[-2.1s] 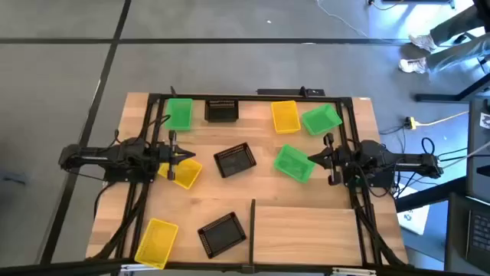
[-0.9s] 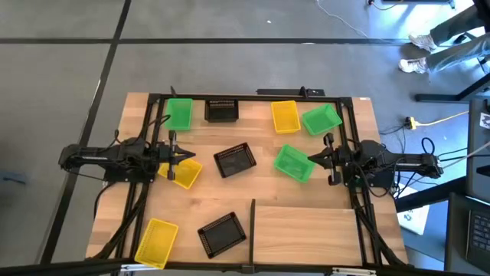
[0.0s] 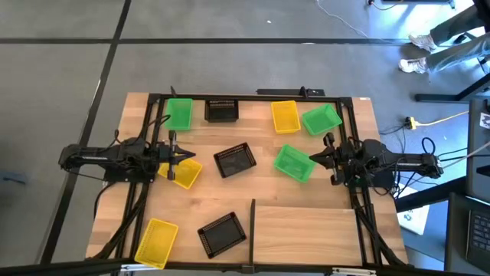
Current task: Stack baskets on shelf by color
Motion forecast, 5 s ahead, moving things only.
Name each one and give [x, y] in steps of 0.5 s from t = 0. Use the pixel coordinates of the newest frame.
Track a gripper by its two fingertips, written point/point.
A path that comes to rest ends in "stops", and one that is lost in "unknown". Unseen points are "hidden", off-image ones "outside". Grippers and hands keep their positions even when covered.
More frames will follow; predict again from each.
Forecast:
robot's left gripper: [196, 155]/[196, 155] [196, 155]/[196, 155] [196, 155]/[196, 155] [196, 155]/[196, 155] [196, 155]/[196, 155] [185, 139]/[185, 139] [182, 133]/[182, 133] stops
robot's right gripper: [310, 158]/[310, 157] [316, 140]/[316, 140] [304, 134]/[304, 134] [306, 133]/[306, 133] [306, 140]/[306, 140] [301, 146]/[301, 146] [304, 159]/[304, 159] [304, 163]/[305, 160] [300, 168]/[301, 163] [297, 156]/[300, 153] [298, 152]/[301, 149]

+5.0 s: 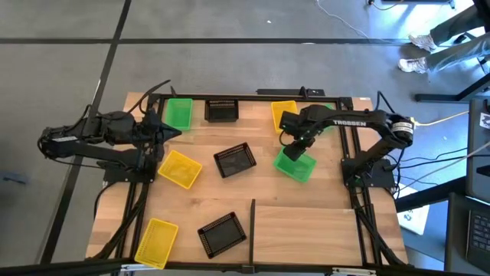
green plastic basket: [295, 163] [295, 163] [293, 160] [291, 157] [300, 166] [309, 175] [318, 187] [326, 213] [324, 223] [327, 227] [326, 228]
robot's left gripper: [183, 133]/[183, 133] [183, 133]/[183, 133] [183, 133]/[183, 133] [182, 133]/[182, 133] [182, 133]/[182, 133] [182, 133]/[182, 133] [184, 130]/[184, 130] [183, 126]/[183, 126] [182, 119]/[182, 119] stops
robot's right gripper: [298, 152]/[301, 149] [298, 155]/[301, 152] [298, 153]/[298, 153] [298, 147]/[298, 147] [302, 151]/[302, 151] [311, 167]/[311, 167] [334, 183]/[334, 183] [333, 207]/[333, 207] [338, 226]/[338, 226] stops

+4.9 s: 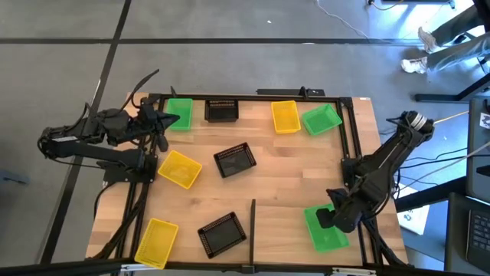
green plastic basket: [326, 228] [325, 231] [324, 235] [324, 238] [324, 238] [325, 238] [332, 238] [339, 238] stops
robot's left gripper: [181, 117]/[181, 117] [181, 117]/[181, 117] [181, 117]/[181, 117] [181, 117]/[181, 117] [185, 130]/[185, 130] [185, 130]/[185, 130] [185, 129]/[185, 129] [185, 128]/[185, 128] [185, 122]/[185, 122] [192, 116]/[192, 116] [190, 125]/[190, 125]
robot's right gripper: [338, 227]/[338, 227] [335, 231]/[338, 230] [341, 227]/[344, 226] [308, 211]/[311, 211] [293, 228]/[293, 228] [295, 232]/[295, 232] [313, 229]/[313, 229] [314, 226]/[314, 226] [304, 185]/[304, 185] [297, 143]/[297, 143] [278, 138]/[278, 138]

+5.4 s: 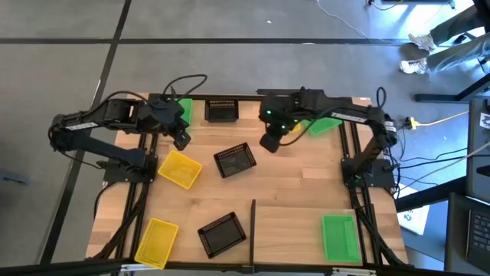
black plastic basket: [235, 159] [235, 159] [235, 159] [235, 159] [235, 159] [235, 160] [238, 163] [240, 160] [254, 151] [273, 154] [286, 165]
robot's right gripper: [267, 138]/[268, 136] [254, 143]/[257, 141] [251, 151]/[255, 148] [247, 151]/[250, 149] [247, 150]/[251, 148] [244, 152]/[248, 150] [245, 149]/[245, 149] [242, 139]/[242, 139] [258, 127]/[258, 127] [272, 132]/[272, 132] [282, 138]/[282, 138]

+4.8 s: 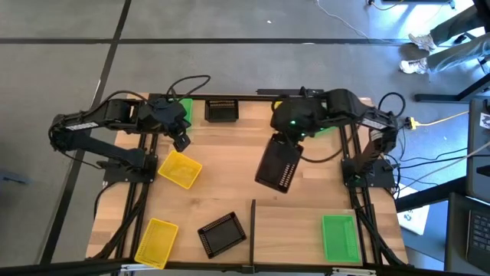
black plastic basket: [279, 163] [296, 167] [302, 195] [302, 220] [303, 229] [305, 229] [305, 232] [305, 234] [304, 235] [298, 240] [298, 240]
robot's right gripper: [276, 139]/[276, 139] [297, 145]/[297, 145] [297, 176]/[297, 176] [296, 201]/[296, 201] [296, 210]/[296, 210] [297, 210]/[297, 209] [295, 211]/[295, 209] [296, 214]/[296, 212] [296, 214]/[296, 212] [297, 217]/[297, 214] [296, 227]/[296, 227]

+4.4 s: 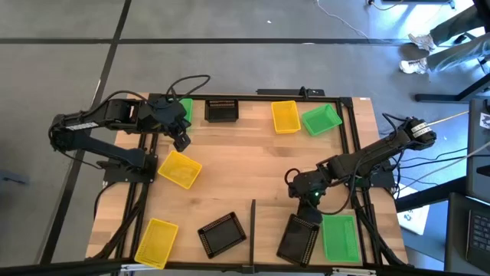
black plastic basket: [298, 240] [298, 240] [298, 240] [298, 239] [300, 237] [301, 234] [301, 234] [301, 234] [302, 234] [305, 234] [307, 234]
robot's left gripper: [191, 124]/[191, 124] [191, 124]/[191, 124] [191, 124]/[191, 124] [191, 124]/[191, 124] [191, 124]/[191, 124] [191, 124]/[191, 124] [192, 127]/[192, 127] [199, 136]/[199, 136] stops
robot's right gripper: [298, 218]/[298, 215] [292, 222]/[292, 221] [301, 237]/[301, 237] [306, 231]/[306, 231] [311, 221]/[311, 221] [297, 216]/[297, 216] [273, 219]/[273, 219] [277, 230]/[277, 230] [282, 229]/[282, 229] [288, 231]/[288, 231] [282, 215]/[282, 215]

